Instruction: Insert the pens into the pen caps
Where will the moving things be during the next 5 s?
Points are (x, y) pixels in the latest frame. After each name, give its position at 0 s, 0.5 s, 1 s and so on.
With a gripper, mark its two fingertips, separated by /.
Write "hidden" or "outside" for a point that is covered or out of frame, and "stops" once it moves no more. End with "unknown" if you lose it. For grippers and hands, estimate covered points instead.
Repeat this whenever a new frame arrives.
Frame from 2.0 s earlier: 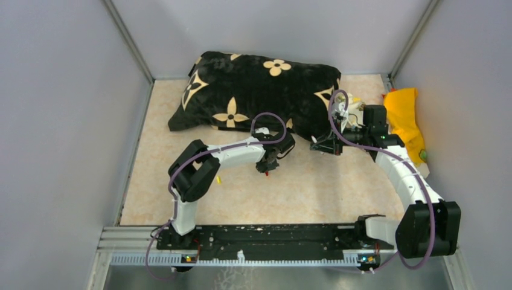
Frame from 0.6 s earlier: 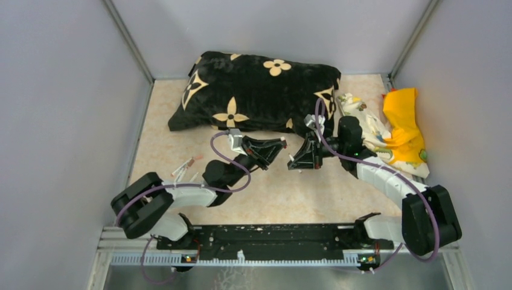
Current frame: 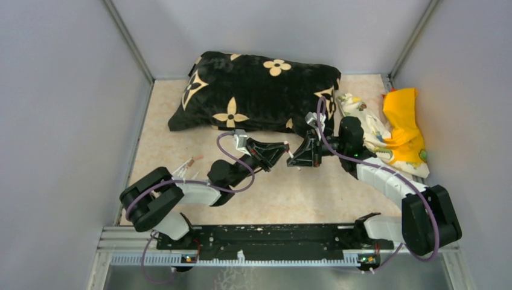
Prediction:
red pen cap: (286, 147) (284, 143) (285, 143) (285, 144) (286, 145) (289, 143) (293, 147) (294, 148) (295, 149) stops
robot's left gripper: (287, 144)/(288, 145) (284, 141)/(285, 142) (285, 141)/(286, 142) (285, 141)/(286, 143) (286, 142)/(287, 143) (289, 142)/(290, 143) (294, 148)/(295, 148) (294, 152)/(295, 153) (280, 145)/(287, 152) (276, 134)/(290, 146) (290, 141)/(300, 148)

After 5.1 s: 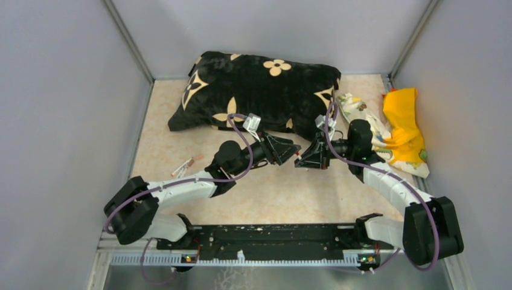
white pen with red tip: (302, 161) (302, 159) (304, 167) (304, 173) (303, 167) (304, 157) (310, 156) stops
robot's left gripper: (293, 141)/(300, 146) (299, 144)/(299, 144) (306, 152)/(306, 153) (305, 158)/(305, 159) (294, 151)/(301, 155) (250, 145)/(268, 152) (235, 164)/(255, 165) (233, 168)/(253, 169) (229, 170)/(250, 170) (208, 141)/(231, 145) (200, 157)/(214, 169)
robot's right gripper: (295, 163)/(295, 163) (294, 162)/(294, 162) (296, 169)/(296, 169) (298, 174)/(298, 174) (294, 164)/(294, 163) (300, 157)/(300, 157) (306, 159)/(306, 159) (309, 159)/(311, 156) (307, 153)/(313, 146) (302, 156)/(306, 147) (302, 155)/(306, 146)

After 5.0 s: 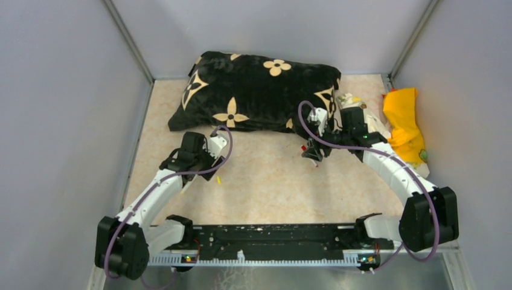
white pen with yellow tip: (190, 181) (189, 183) (188, 185) (188, 185) (202, 174) (220, 160) (253, 161) (279, 161) (282, 156) (284, 153) (288, 155)
robot's left gripper: (200, 159)/(213, 170) (194, 168)/(203, 175) (193, 172)/(200, 177) (197, 173)/(197, 173) (201, 161)/(201, 161) (219, 142)/(219, 142) (259, 152)/(259, 152) (277, 145)/(277, 145) (282, 141)/(283, 141) (252, 138)/(268, 145) (238, 155)/(257, 161)
robot's right gripper: (302, 155)/(306, 146) (301, 155)/(305, 147) (301, 154)/(305, 146) (301, 154)/(305, 145) (301, 154)/(305, 145) (296, 162)/(298, 153) (288, 169)/(290, 157) (280, 165)/(285, 158) (281, 161)/(281, 161) (282, 164)/(282, 163) (289, 167)/(289, 166)

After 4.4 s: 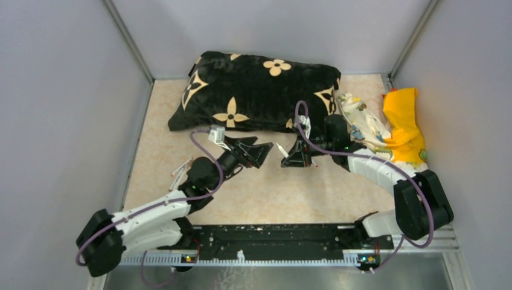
yellow pen cap: hidden hidden hidden hidden hidden hidden hidden hidden (239, 170) (252, 163) (264, 156)
robot's left gripper: (257, 137)/(272, 144) (238, 153)/(258, 160) (230, 165)/(251, 169) (222, 173)/(242, 175) (214, 173)/(228, 171) (214, 180)/(222, 178) (216, 179)/(219, 179) (224, 179)/(224, 179) (242, 162)/(242, 162) (257, 153)/(257, 153) (265, 153)/(265, 153)
robot's right gripper: (281, 164)/(281, 163) (289, 166)/(289, 165) stops

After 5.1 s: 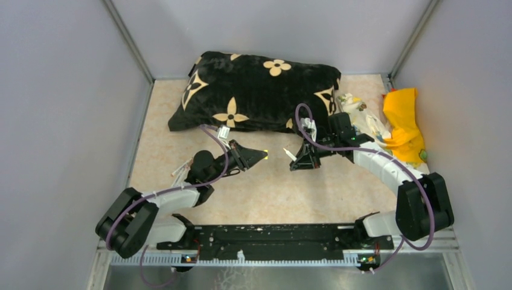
white pen with yellow tip: (291, 155) (292, 158) (294, 157) (292, 153) (286, 152) (282, 151) (280, 152) stops
yellow pen cap: (266, 155) (266, 156) (267, 153) (269, 146) (272, 144) stops
robot's left gripper: (267, 153)/(267, 153) (267, 160)/(267, 160) (266, 152)/(266, 152) (267, 144)/(267, 144) (273, 143)/(273, 143) (272, 141)/(272, 141) stops
robot's right gripper: (290, 167)/(290, 167) (290, 169)/(290, 168) (295, 169)/(295, 168) (292, 164)/(292, 163) (282, 164)/(282, 163) (279, 164)/(279, 164) (278, 165)/(278, 165) stops

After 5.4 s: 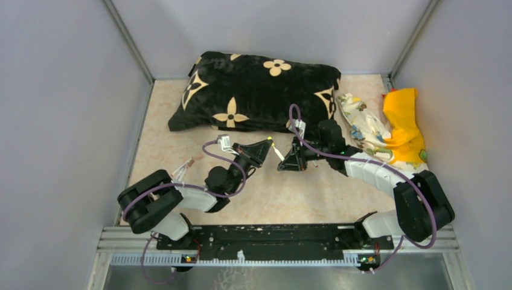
white pen with yellow tip: (279, 154) (279, 154) (279, 155) (280, 156) (283, 154) (285, 151) (285, 154) (286, 158) (286, 159) (288, 159) (294, 161)
yellow pen cap: (271, 142) (271, 143) (271, 145) (274, 147) (277, 145) (280, 142) (279, 145) (280, 151) (281, 153) (283, 152) (290, 154)
robot's left gripper: (271, 140)/(271, 140) (272, 142)/(272, 142) (271, 143)/(271, 143) (273, 145)/(273, 145) (278, 145)/(278, 145) (283, 151)/(287, 152) (261, 141)/(270, 149) (267, 134)/(276, 139) (282, 143)/(284, 145) (286, 144)/(287, 145) (296, 149)/(298, 150)
robot's right gripper: (278, 168)/(278, 167) (278, 167)/(278, 167) (278, 168)/(278, 167) (279, 170)/(279, 170) (280, 167)/(281, 167) (281, 162)/(282, 161) (282, 166)/(282, 165) (284, 170)/(284, 170) (284, 171)/(284, 170) (284, 171)/(284, 170) (290, 174)/(290, 174)

